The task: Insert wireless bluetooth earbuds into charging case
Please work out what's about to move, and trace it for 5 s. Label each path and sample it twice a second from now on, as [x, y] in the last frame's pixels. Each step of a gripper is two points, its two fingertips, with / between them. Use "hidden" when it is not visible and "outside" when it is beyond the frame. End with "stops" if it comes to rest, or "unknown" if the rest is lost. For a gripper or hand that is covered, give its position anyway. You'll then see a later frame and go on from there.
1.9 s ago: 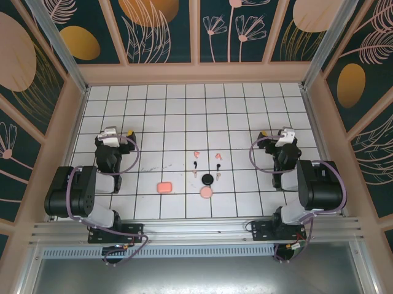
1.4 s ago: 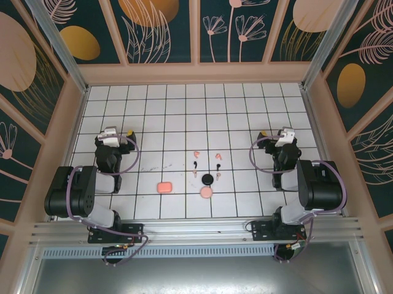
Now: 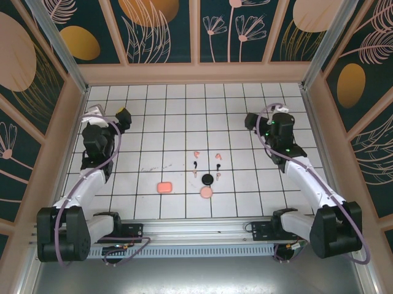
robot's left gripper: [103, 114]/[122, 108] [122, 122]/[137, 111] [124, 134]/[139, 123] [119, 142]/[133, 127] [111, 136]/[123, 119] [110, 138]/[121, 120] [107, 134]/[119, 117] [107, 135]/[118, 117] [107, 136]/[119, 118] [109, 136]/[120, 119] [112, 131]/[122, 114]
robot's right gripper: [251, 115]/[270, 120] [217, 146]/[235, 148] [199, 169]/[219, 169] [178, 173]/[199, 172] [156, 181]/[177, 178] [154, 186]/[174, 182] [153, 187]/[172, 184] [155, 186]/[172, 184] [158, 186]/[172, 184] [158, 186]/[171, 184] [161, 173]/[174, 172]

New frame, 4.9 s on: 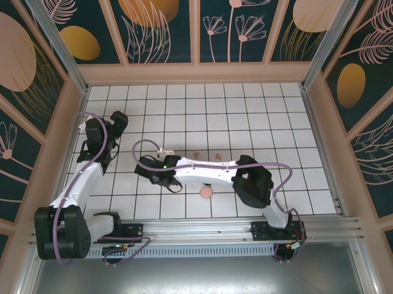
pink rectangular charging case: hidden hidden hidden [180, 128] [175, 130] [175, 130] [175, 129] [176, 129] [183, 131] [190, 132] [194, 134]
robot's left gripper: [110, 132]/[121, 115] [121, 138]/[131, 124] [143, 139]/[152, 132] [164, 136]/[170, 134] [172, 133]/[177, 131] [173, 131]/[177, 130] [176, 129]/[178, 128] [177, 129]/[178, 129] [180, 129]/[181, 128] [191, 130]/[192, 131] [195, 134]/[196, 135]
robot's right gripper: [158, 175]/[171, 174] [175, 146]/[187, 147] [186, 119]/[197, 124] [176, 121]/[186, 127] [171, 122]/[181, 129] [171, 123]/[181, 129] [171, 122]/[181, 128] [170, 120]/[184, 129] [199, 117]/[216, 123] [203, 132]/[217, 129] [199, 136]/[211, 133]

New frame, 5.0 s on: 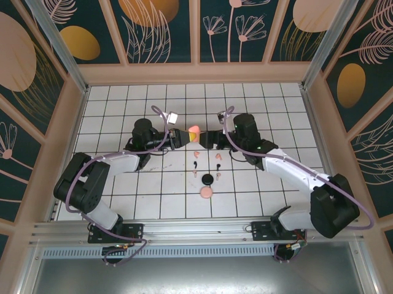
pink rectangular charging case: [194, 134] [193, 133] [194, 130] [194, 127] [194, 125] [193, 124] [200, 119] [213, 112] [209, 118] [205, 125] [203, 126]
robot's left gripper: [195, 134]/[196, 135] [194, 134]/[195, 135] [194, 132]/[195, 133] [194, 127]/[194, 128] [194, 127]/[195, 128] [194, 126]/[195, 127] [192, 126]/[196, 128] [197, 112]/[204, 119] [197, 125]/[201, 129] [199, 127]/[202, 131] [200, 128]/[202, 131]
robot's right gripper: [199, 137]/[211, 133] [199, 131]/[208, 128] [207, 131]/[215, 130] [204, 127]/[209, 128] [201, 126]/[204, 126] [200, 126]/[200, 126] [203, 118]/[203, 118] [221, 110]/[221, 110] [216, 125]/[216, 125] [210, 125]/[210, 125] [208, 124]/[208, 124]

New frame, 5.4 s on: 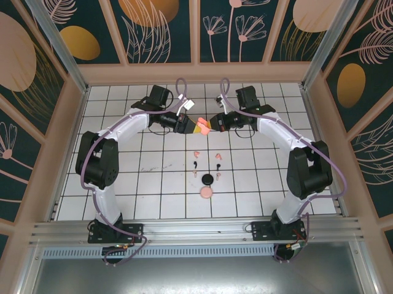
pink rectangular charging case: [203, 126] [195, 122] [182, 115] [159, 106] [142, 102] stops
robot's left gripper: [200, 129]/[201, 130] [199, 131]/[200, 132] [181, 118]/[183, 119] [155, 112]/[158, 113] [143, 108]/[146, 109] stops
robot's right gripper: [208, 124]/[208, 124] [205, 119]/[212, 117] [214, 121]/[225, 122] [198, 147]/[209, 148] [191, 147]/[202, 148] [190, 150]/[199, 150] [192, 150]/[200, 150] stops

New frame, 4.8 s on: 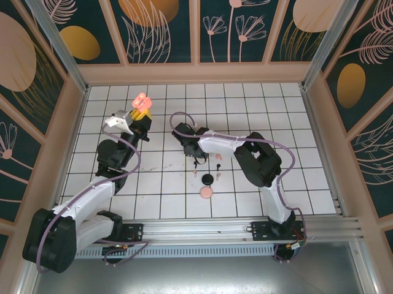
pink rectangular charging case: [142, 102] [143, 103] [147, 105] stops
coral pink earbud: hidden [200, 159] [200, 159] hidden hidden hidden hidden hidden hidden hidden [196, 148]
robot's left gripper: [143, 108]/[147, 109] [144, 109]/[147, 110] [148, 110]/[151, 111] [149, 110]/[152, 111] [148, 110]/[152, 111] [149, 111]/[152, 111] stops
robot's right gripper: [193, 151]/[198, 151] [193, 150]/[197, 150] [195, 139]/[199, 140] [195, 148]/[200, 149] [198, 153]/[204, 152] [204, 163]/[209, 162] [204, 165]/[210, 163] [205, 166]/[208, 164] [198, 153]/[201, 152] [198, 140]/[200, 141] [193, 139]/[205, 144]

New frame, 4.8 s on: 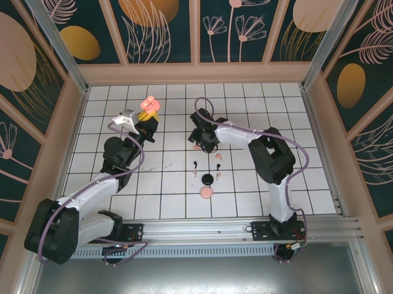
pink rectangular charging case: [150, 105] [149, 104] [149, 105] [149, 104] [149, 104] [150, 104] [151, 106] [159, 115] [172, 119] [177, 112] [177, 111]
coral pink earbud: [196, 148] [196, 148] hidden [196, 148] hidden hidden hidden hidden hidden [183, 109] [175, 110]
robot's left gripper: [152, 111]/[155, 111] [151, 110]/[154, 111] [150, 111]/[153, 111] [150, 110]/[153, 111] [150, 110]/[153, 111] [150, 110]/[153, 111] [151, 110]/[155, 111] [159, 122]/[162, 123] [173, 124]/[176, 126] [176, 117]/[180, 119] [177, 115]/[180, 118]
robot's right gripper: [193, 140]/[204, 146] [193, 134]/[205, 134] [191, 146]/[201, 141] [189, 144]/[198, 141] [190, 147]/[198, 144] [192, 146]/[197, 145] [194, 146]/[198, 145] [198, 117]/[202, 116] [192, 103]/[195, 102] [185, 105]/[187, 104] [177, 109]/[179, 108]

